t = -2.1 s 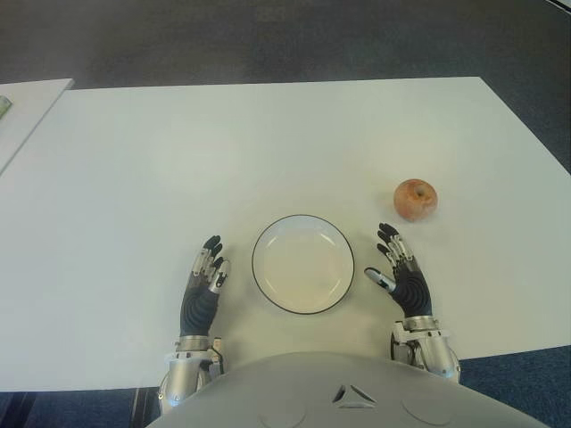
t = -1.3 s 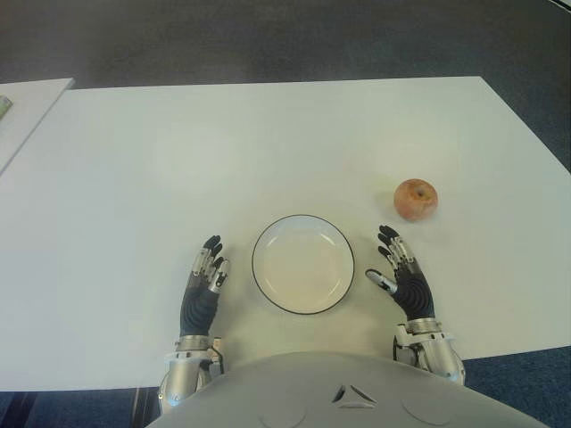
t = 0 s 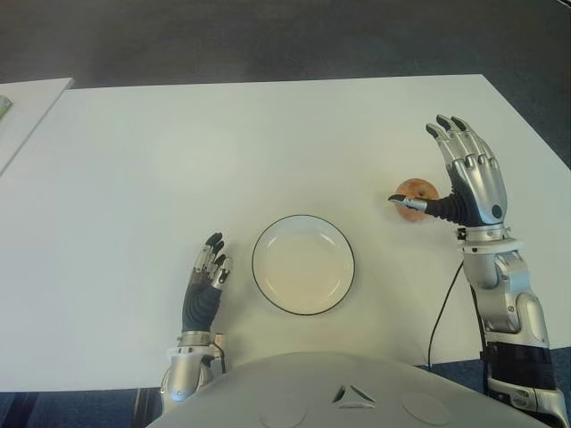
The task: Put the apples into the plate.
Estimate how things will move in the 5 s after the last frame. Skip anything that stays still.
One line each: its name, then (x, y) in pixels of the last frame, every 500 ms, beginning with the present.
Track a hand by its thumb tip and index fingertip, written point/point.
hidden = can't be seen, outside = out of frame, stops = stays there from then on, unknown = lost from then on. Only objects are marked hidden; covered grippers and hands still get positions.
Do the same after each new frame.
red apple: (417, 200) (415, 200) (414, 199) (416, 198) (422, 197) (423, 199) (426, 202) (411, 201) (412, 202) (411, 207) (407, 215)
right robot hand: (389, 199)/(427, 126) (382, 187)/(415, 131) (376, 179)/(404, 138) (376, 184)/(401, 147) (388, 182)/(416, 147) (390, 188)/(418, 151) (393, 196)/(422, 158) (388, 217)/(414, 176) (387, 214)/(412, 178) (385, 208)/(411, 184) (386, 202)/(419, 191)

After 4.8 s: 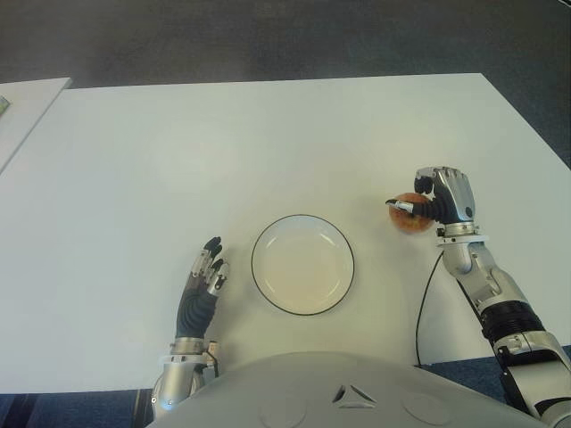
red apple: (411, 213) (402, 218) (401, 220) (405, 220) (406, 217) (403, 217) (402, 219) stops
right robot hand: (386, 202)/(418, 190) (386, 202)/(422, 192) (385, 203)/(421, 192) (385, 205)/(416, 190) (384, 208)/(402, 183) (381, 210)/(391, 170) (381, 210)/(391, 165) (381, 211)/(391, 167) (379, 216)/(388, 174) (377, 222)/(385, 180) (375, 229)/(382, 186)

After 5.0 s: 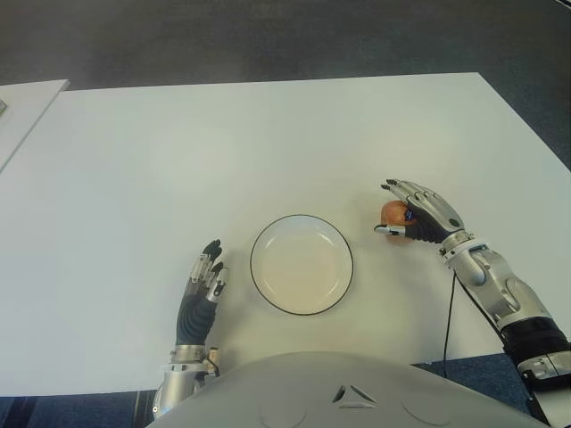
red apple: (401, 221) (401, 221) (397, 218) (393, 214) (391, 210) (391, 208) (393, 208) (394, 210) (394, 193) (389, 165) (354, 179)
right robot hand: (375, 229)/(382, 186) (373, 227)/(381, 185) (368, 225)/(376, 178) (362, 218)/(372, 173) (360, 222)/(373, 184) (360, 224)/(374, 189) (362, 225)/(377, 190) (363, 226)/(378, 192) (363, 212)/(377, 173) (357, 193)/(369, 143) (326, 215)/(329, 157)

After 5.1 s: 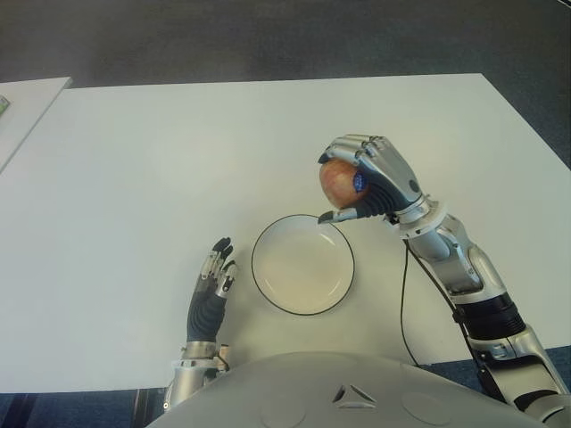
red apple: (345, 184) (310, 226) (313, 229) (315, 231) (317, 233) (323, 240) (320, 243) (315, 238) (318, 236) stops
right robot hand: (319, 221)/(319, 161) (294, 270)/(284, 210) (297, 271)/(287, 213) (299, 272)/(289, 215) (302, 274)/(292, 218) (310, 280)/(298, 225) (310, 278)/(294, 221) (310, 275)/(281, 208) (313, 266)/(286, 201) (342, 223)/(316, 167) (423, 159)/(394, 127)

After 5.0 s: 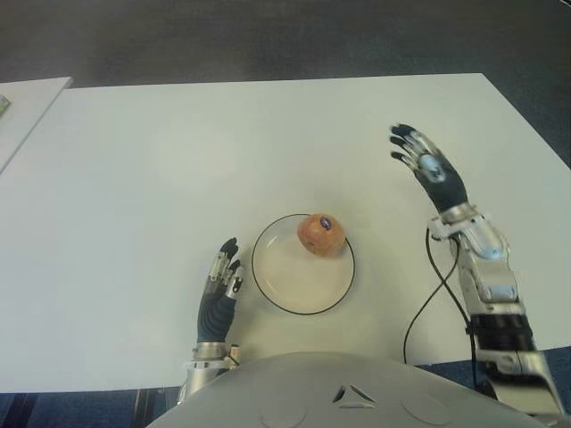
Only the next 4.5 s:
left robot hand: (241, 266)/(235, 238) (234, 266)/(227, 241) (229, 266)/(222, 242) (225, 266)/(220, 242) (223, 266)/(218, 242) (223, 265)/(216, 241) (222, 264)/(214, 239) (221, 263)/(213, 238) stops
right robot hand: (423, 159)/(394, 127) (425, 210)/(403, 187) (400, 243)/(389, 207) (385, 257)/(377, 218) (374, 259)/(368, 220) (371, 256)/(367, 216) (371, 252)/(371, 213) (371, 249)/(375, 209) stops

